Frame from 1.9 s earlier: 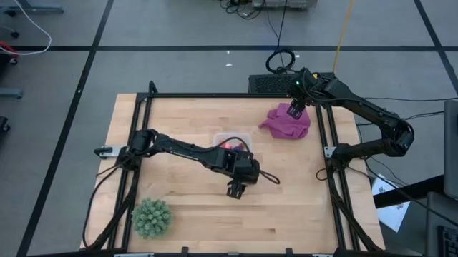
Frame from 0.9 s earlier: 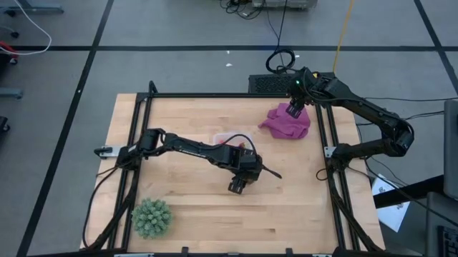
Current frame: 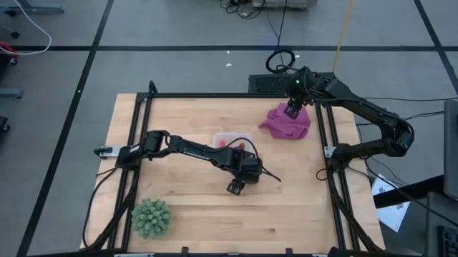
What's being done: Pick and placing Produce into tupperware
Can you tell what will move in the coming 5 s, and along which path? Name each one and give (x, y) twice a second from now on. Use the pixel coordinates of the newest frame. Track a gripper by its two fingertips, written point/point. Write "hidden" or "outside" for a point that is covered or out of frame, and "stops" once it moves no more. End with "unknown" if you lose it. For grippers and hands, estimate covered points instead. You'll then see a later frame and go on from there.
robot's left gripper: (249, 171)/(244, 182) (249, 170)/(246, 182) (247, 169)/(244, 181) (248, 167)/(246, 181) (250, 165)/(248, 182) (252, 168)/(251, 185) (255, 170)/(254, 186) (255, 169)/(254, 186) (255, 172)/(255, 183) (257, 170)/(256, 182) (236, 146)/(238, 157)

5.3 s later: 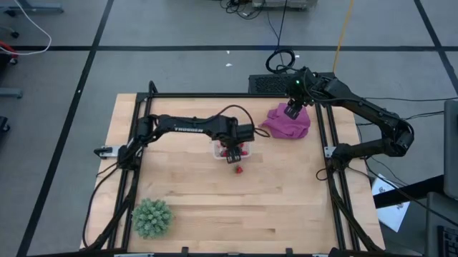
robot's left gripper: (230, 138)/(233, 149) (223, 142)/(226, 152) (226, 142)/(229, 154) (227, 136)/(230, 151) (232, 152)/(236, 168) (227, 162)/(232, 177) (228, 169)/(234, 184) (238, 169)/(244, 184) (237, 166)/(243, 180) stops

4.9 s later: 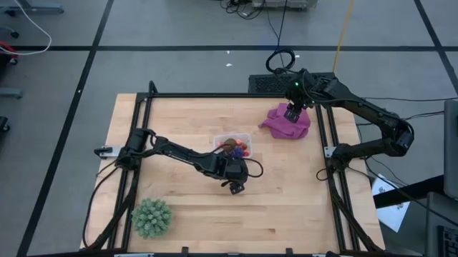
robot's left gripper: (235, 164)/(241, 178) (236, 162)/(242, 176) (236, 164)/(242, 177) (239, 168)/(243, 177) (242, 171)/(244, 177) (242, 173)/(245, 180) (244, 173)/(249, 183) (246, 173)/(250, 184) (246, 166)/(250, 177) (249, 169)/(252, 181) (249, 173)/(252, 184)

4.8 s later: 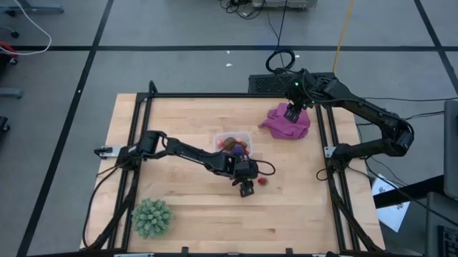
robot's left gripper: (249, 171)/(252, 182) (248, 181)/(251, 193) (244, 182)/(248, 197) (226, 177)/(232, 190) (207, 144)/(213, 155) (190, 121)/(196, 133) (183, 120)/(191, 131) stops
robot's right gripper: (288, 106)/(292, 100) (283, 120)/(286, 113) (263, 138)/(264, 130) (263, 163)/(262, 155) (267, 166)/(267, 159) (264, 168)/(264, 161) (261, 171)/(261, 164) (262, 179)/(261, 169) (261, 181)/(261, 171) stops

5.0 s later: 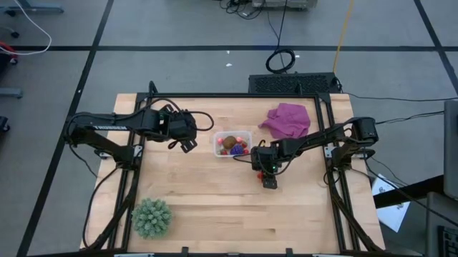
red strawberry: (262, 176) (262, 176) (256, 173) (246, 161) (243, 144) stops
robot's left gripper: (184, 120)/(191, 131) (184, 120)/(191, 131) (184, 120)/(191, 131) (184, 120)/(191, 131) (184, 120)/(191, 131) (184, 120)/(191, 131) (184, 118)/(191, 129) (168, 133)/(170, 145) (158, 146)/(157, 160) (175, 174)/(174, 187) (188, 162)/(186, 175)
robot's right gripper: (262, 181)/(261, 173) (261, 179)/(261, 174) (256, 177)/(256, 171) (243, 162)/(243, 155) (241, 147)/(241, 140) (241, 148)/(242, 141) (236, 143)/(236, 134) (254, 143)/(253, 131) (302, 157)/(299, 144) (278, 176)/(276, 165) (277, 140)/(277, 130)

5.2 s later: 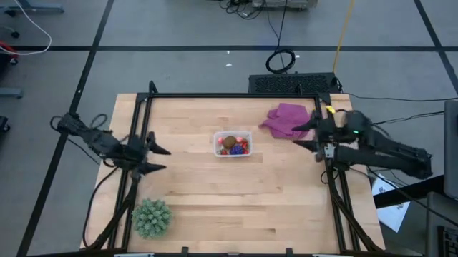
robot's left gripper: (174, 156)/(170, 169) (179, 154)/(177, 166) (182, 147)/(181, 159) (184, 153)/(181, 166) (190, 154)/(189, 167) stops
robot's right gripper: (293, 139)/(292, 128) (296, 145)/(294, 135) (285, 140)/(286, 130) (288, 147)/(286, 138) (284, 148)/(283, 138) (284, 146)/(283, 136) (290, 144)/(289, 134) stops

